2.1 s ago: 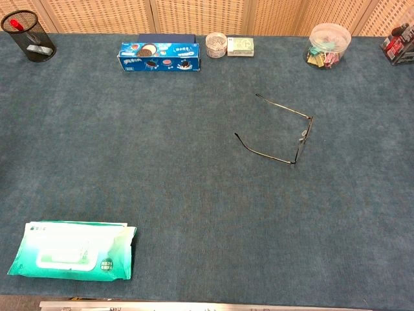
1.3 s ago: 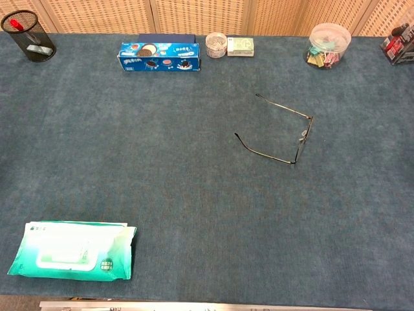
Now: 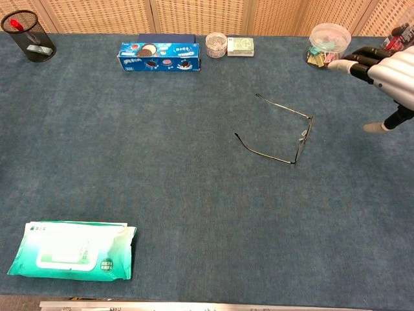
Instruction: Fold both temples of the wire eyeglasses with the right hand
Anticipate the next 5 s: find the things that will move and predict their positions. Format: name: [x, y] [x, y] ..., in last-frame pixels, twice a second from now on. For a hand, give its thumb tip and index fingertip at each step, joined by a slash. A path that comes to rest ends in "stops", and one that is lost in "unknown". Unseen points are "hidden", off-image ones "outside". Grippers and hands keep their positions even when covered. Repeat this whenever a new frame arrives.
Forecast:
wire eyeglasses: [285, 132] [285, 132] [285, 132] [285, 132] [313, 139] [327, 145] stops
right robot hand: [364, 128]/[329, 65] [344, 133]/[308, 92] [328, 133]/[295, 115] [327, 135]/[297, 123] [343, 142]/[313, 133] [348, 145]/[320, 136] [340, 139]/[306, 128] [326, 136]/[286, 124] [317, 139]/[280, 128] [319, 136]/[288, 126] [327, 130]/[298, 122]

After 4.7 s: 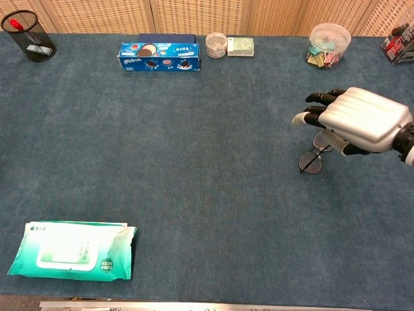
right robot hand: [323, 133]/[292, 123] [329, 129]/[302, 121] [331, 134]/[306, 125] [324, 136]/[301, 128] [320, 133]/[297, 125] [320, 135]/[291, 118] [320, 136]/[285, 109] [318, 136]/[283, 103] [316, 137]/[282, 104] [319, 116]/[283, 75] [361, 68]/[326, 12]

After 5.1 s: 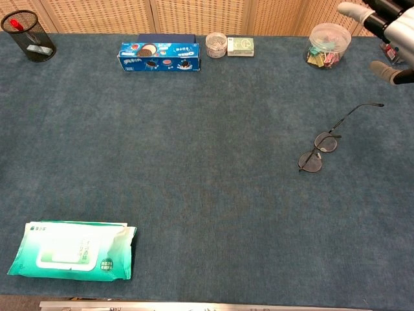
right robot hand: [371, 65]/[338, 8] [384, 75]/[354, 21] [387, 83]/[360, 30] [375, 92]/[348, 41] [358, 105]/[330, 59] [347, 115]/[319, 72] [352, 117]/[323, 72] [347, 126]/[315, 81] [335, 127]/[300, 82] [357, 101]/[324, 48] [371, 91]/[342, 36]

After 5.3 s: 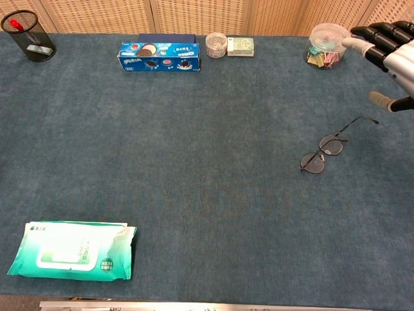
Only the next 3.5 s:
right robot hand: [370, 95]/[342, 42] [365, 106]/[337, 57] [349, 119]/[318, 72] [340, 134]/[308, 93] [336, 146]/[304, 107] [333, 151]/[301, 114] [378, 113]/[359, 66] outside

